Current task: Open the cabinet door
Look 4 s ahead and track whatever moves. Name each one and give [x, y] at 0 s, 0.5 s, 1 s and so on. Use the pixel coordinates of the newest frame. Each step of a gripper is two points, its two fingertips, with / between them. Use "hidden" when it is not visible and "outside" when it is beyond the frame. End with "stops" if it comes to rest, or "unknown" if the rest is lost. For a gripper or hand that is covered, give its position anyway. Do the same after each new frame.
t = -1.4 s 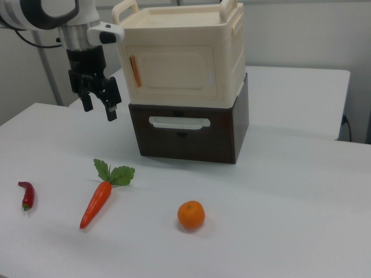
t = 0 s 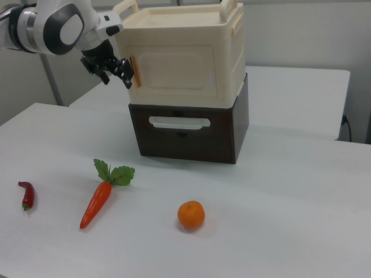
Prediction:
cream cabinet door with orange handle: [172, 71] [172, 71] [172, 71] [172, 72] [172, 73] [172, 78] [174, 86] [186, 90] [197, 93]
gripper: [129, 86]/[109, 83] [137, 74]/[119, 72] [138, 73]/[130, 72] [138, 72]/[134, 72] [135, 75]/[132, 75] [132, 96]/[125, 95] [125, 121]/[99, 112] [114, 123]/[91, 114] [116, 124]/[94, 115]

